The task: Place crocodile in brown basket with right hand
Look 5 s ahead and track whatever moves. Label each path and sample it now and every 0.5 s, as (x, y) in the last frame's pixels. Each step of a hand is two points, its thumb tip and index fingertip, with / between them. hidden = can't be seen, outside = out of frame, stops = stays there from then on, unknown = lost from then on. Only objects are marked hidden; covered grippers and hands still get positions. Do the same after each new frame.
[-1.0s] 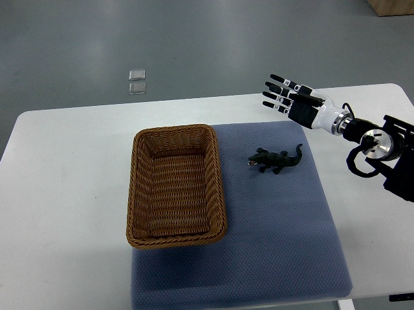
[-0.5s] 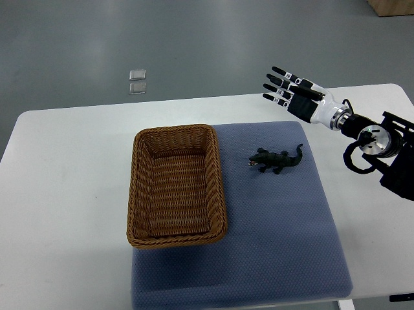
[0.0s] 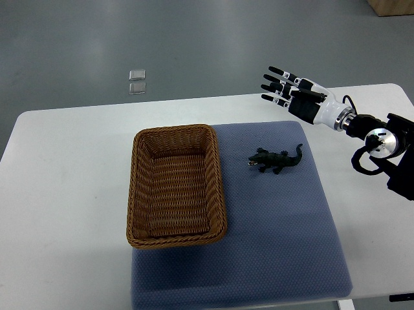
dark green toy crocodile: (276, 160) (276, 160) (276, 160) (276, 160) (276, 160) (276, 160) (276, 160) (274, 154) (271, 146) (249, 126) (197, 141)
five-fingered robot hand: (291, 93)/(270, 68) (263, 119)/(252, 80) (286, 153)/(249, 127) (288, 161)/(243, 144) (286, 172)/(246, 152) (288, 175)/(252, 155) (287, 170)/(254, 153) (284, 164)/(252, 147) (282, 157)/(250, 139) (260, 137)/(230, 117) (213, 149)/(173, 134)

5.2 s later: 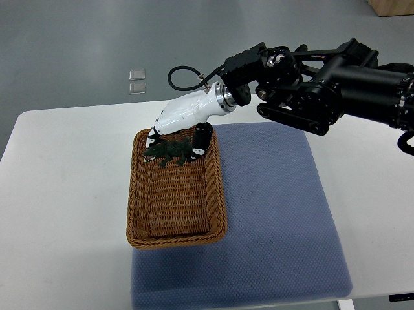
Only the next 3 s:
dark green toy crocodile: (173, 151) (173, 166) (174, 180) (174, 186) (174, 192) (173, 197) (173, 197)
five-fingered robot hand: (191, 158)/(147, 145) (192, 172)/(148, 161) (192, 187)/(149, 177) (194, 164)/(158, 142) (196, 142)/(167, 107) (212, 117)/(188, 76) (269, 90)/(246, 64)

